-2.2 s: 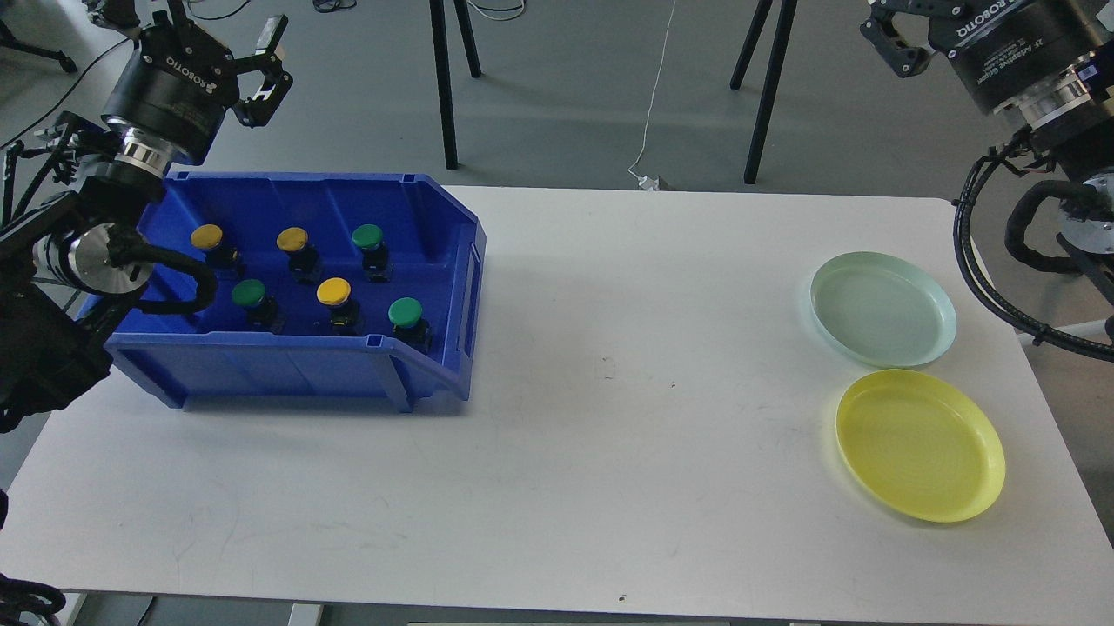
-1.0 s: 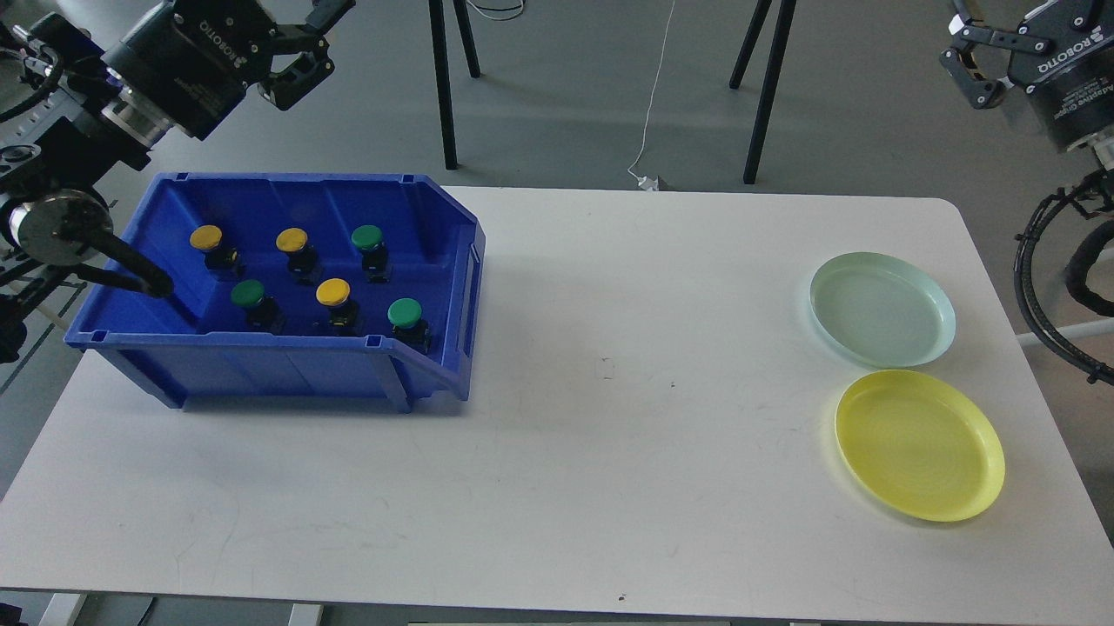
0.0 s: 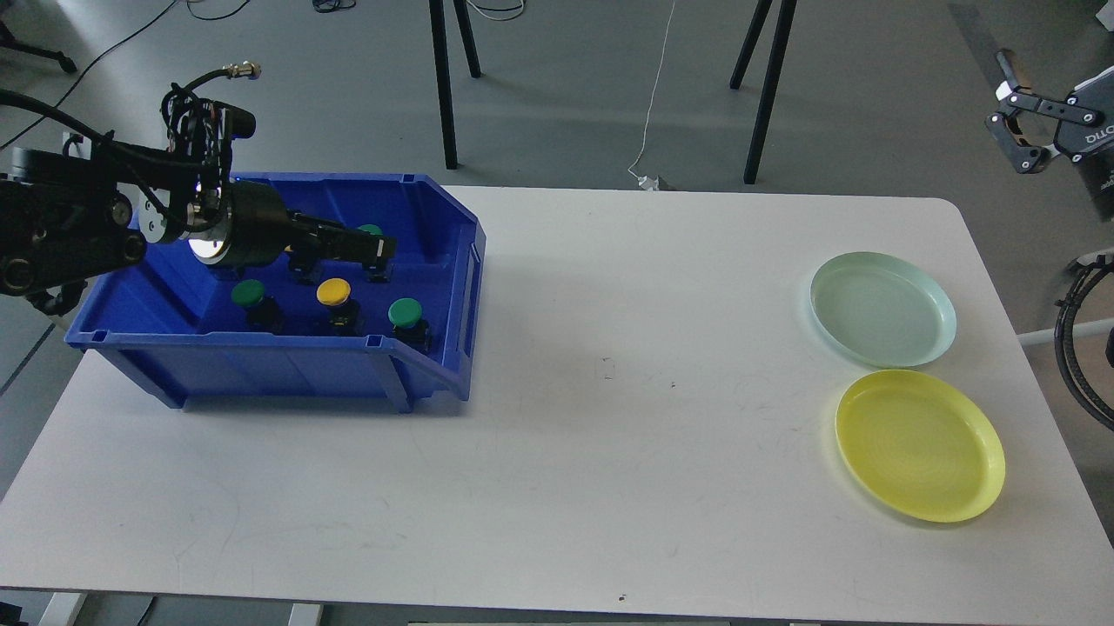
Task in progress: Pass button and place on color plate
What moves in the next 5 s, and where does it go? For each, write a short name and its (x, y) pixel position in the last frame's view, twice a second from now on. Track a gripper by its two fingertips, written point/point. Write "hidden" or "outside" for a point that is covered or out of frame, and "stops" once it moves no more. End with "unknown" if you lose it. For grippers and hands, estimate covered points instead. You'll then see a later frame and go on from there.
yellow push button: (339, 306) (339, 306) (339, 306) (340, 306) (341, 306) (343, 305) (345, 304) (336, 237) (326, 122) hidden (699, 165)
robot's left gripper: (382, 251)/(327, 240) (374, 272)/(317, 253) (354, 288)/(297, 271) (349, 294)/(295, 278) (344, 302)/(293, 287) (350, 304)/(309, 291) (339, 301)/(330, 298) (314, 254)/(312, 253) outside (601, 74)/(600, 77) (665, 154)/(664, 157)
robot's right gripper: outside/(1007, 45) outside/(1005, 60) outside/(998, 68) (1112, 4)/(996, 78) (1109, 14)/(995, 87) (1107, 21)/(994, 93) (1107, 21)/(994, 93) (1107, 21)/(995, 93) (1108, 16)/(994, 88) outside/(1004, 55) (939, 68)/(848, 140)

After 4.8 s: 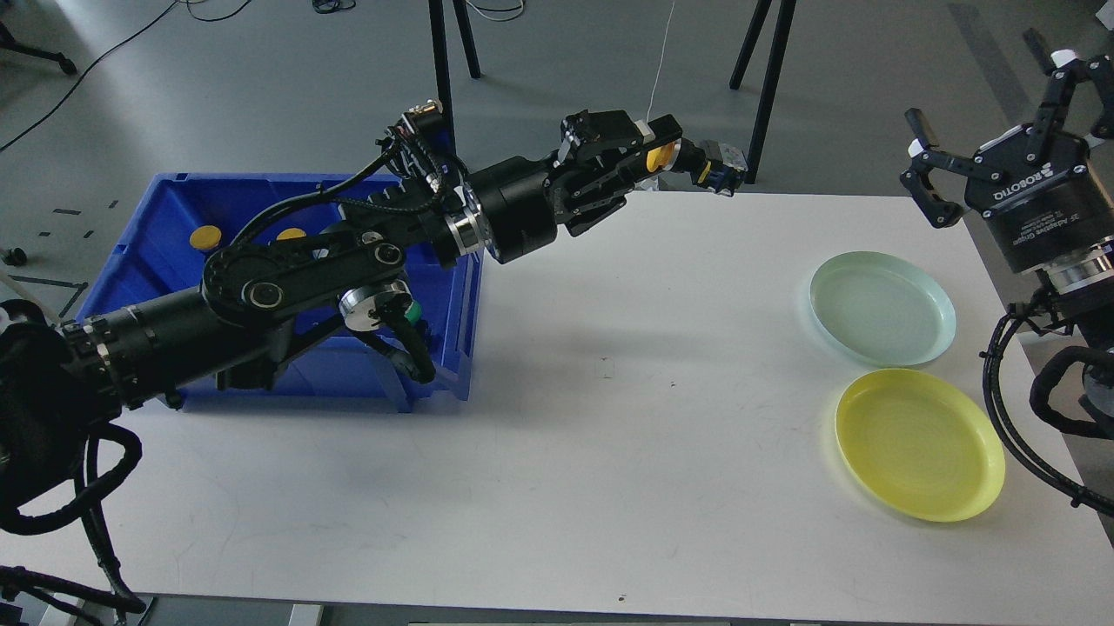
yellow push button: (698, 165) (700, 163) (701, 162) (703, 162) (705, 160) (777, 229) (875, 325) (974, 420) (967, 434) (971, 432) (975, 429)
robot's left gripper: (666, 165)/(665, 168) (668, 158)/(667, 161) (669, 159)/(668, 162) (669, 159)/(668, 162) (670, 155)/(668, 161) (657, 109)/(646, 175) (656, 108)/(645, 174) (654, 108)/(644, 174) (655, 107)/(644, 173) (655, 107)/(644, 173) (638, 93)/(631, 162)
robot's right gripper: (1039, 26)/(929, 96) (812, 95)/(735, 167) (785, 107)/(714, 175) (747, 111)/(693, 163) (713, 140)/(713, 140) (717, 136)/(717, 136) (930, 217)/(930, 217) (991, 408)/(990, 408) (958, 437)/(942, 451) (992, 418)/(936, 460) outside/(1001, 208)

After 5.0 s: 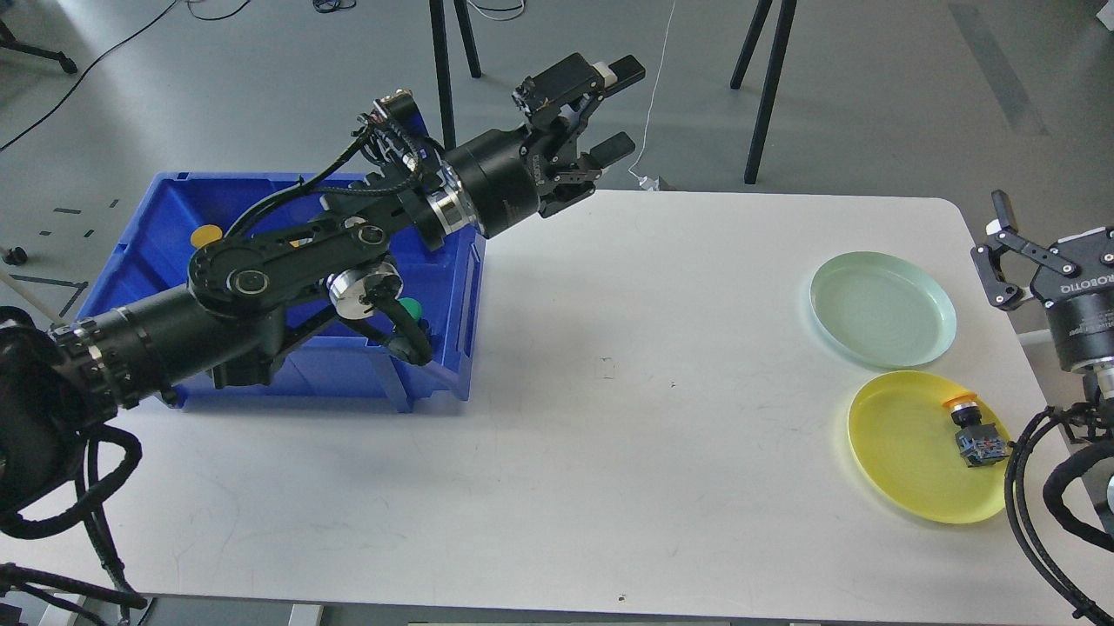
green push button: hidden (258, 304) (258, 304) (258, 304) (258, 304) (260, 304) (263, 304) (287, 261) (419, 69) (666, 159) (710, 169)
robot's left gripper: (626, 88)/(620, 158) (288, 213)/(239, 225) (245, 287)/(186, 276) (257, 292)/(197, 275) (263, 291)/(204, 273) (267, 306)/(212, 288) (267, 300)/(249, 295) (252, 274)/(246, 272) (393, 43)/(388, 48) (635, 149)/(634, 157) (683, 160)/(681, 168)
robot's right gripper: outside/(1004, 189) outside/(1000, 169) outside/(999, 185) outside/(996, 198) outside/(996, 203) outside/(996, 204) outside/(998, 214) outside/(995, 216) (1109, 180)/(990, 218) (1039, 183)/(939, 233) (837, 172)/(755, 220)

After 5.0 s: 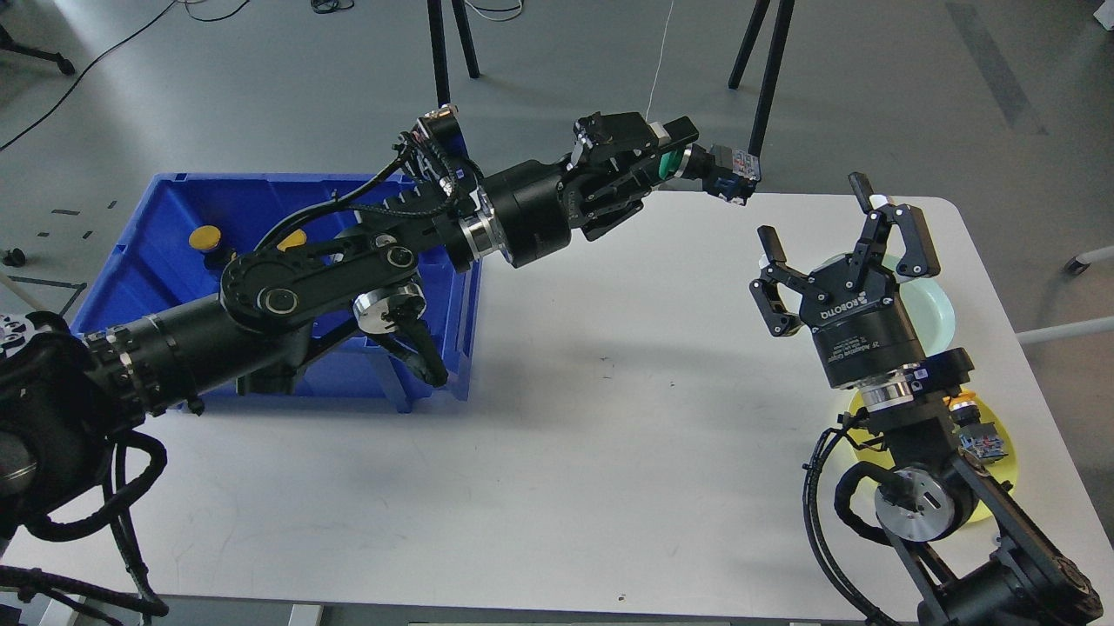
green push button: (710, 169) (712, 168) (712, 168) (702, 175) (700, 176) (705, 185) (703, 183) (698, 186) (712, 176) (875, 194) (897, 249)
robot's left gripper: (682, 160)/(680, 169) (685, 158)/(683, 167) (685, 158)/(683, 168) (685, 159)/(682, 169) (684, 160)/(682, 169) (683, 168)/(681, 176) (683, 163)/(681, 172) (683, 162)/(680, 172) (683, 137)/(669, 196) stops
robot's right gripper: (847, 176)/(765, 223) (775, 155)/(695, 201) (757, 139)/(685, 178) (707, 150)/(703, 152) (705, 148)/(704, 149) (757, 135)/(686, 173) (747, 151)/(682, 185) (705, 172)/(705, 172) (714, 170)/(714, 170) (884, 189)/(884, 189) (929, 239)/(929, 239)

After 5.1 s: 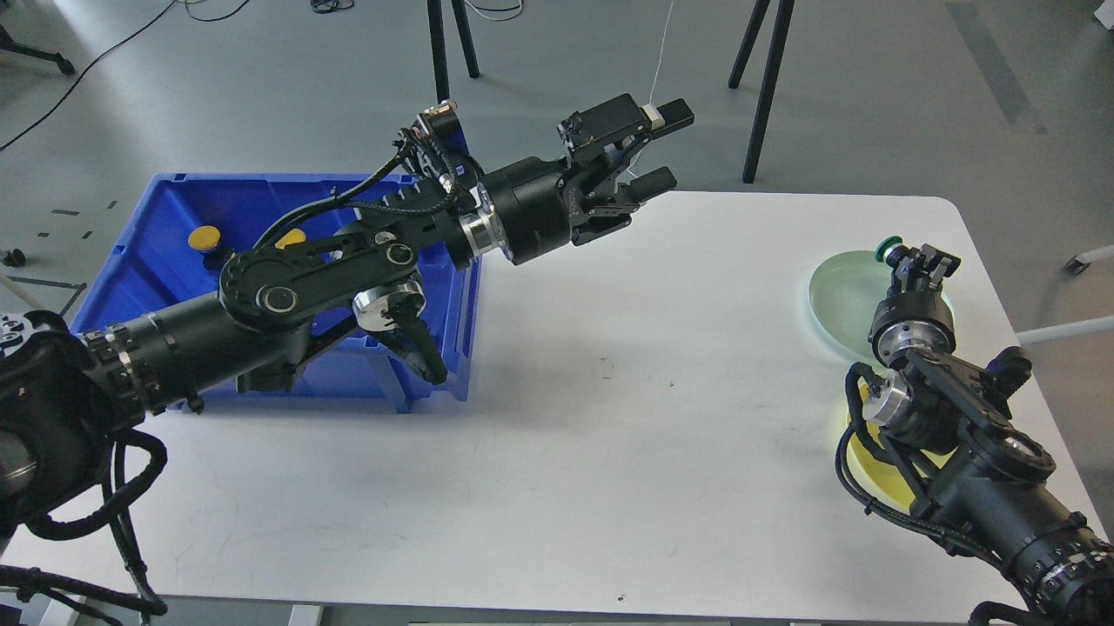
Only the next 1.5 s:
green push button: (902, 261) (865, 275) hidden hidden
robot's left gripper: (679, 133)/(665, 194) (678, 133)/(664, 194) (679, 133)/(665, 195) (519, 34)/(540, 111)
robot's right gripper: (899, 264)/(899, 264) (879, 257)/(859, 283) (920, 237)/(877, 279) (909, 111)/(831, 166)

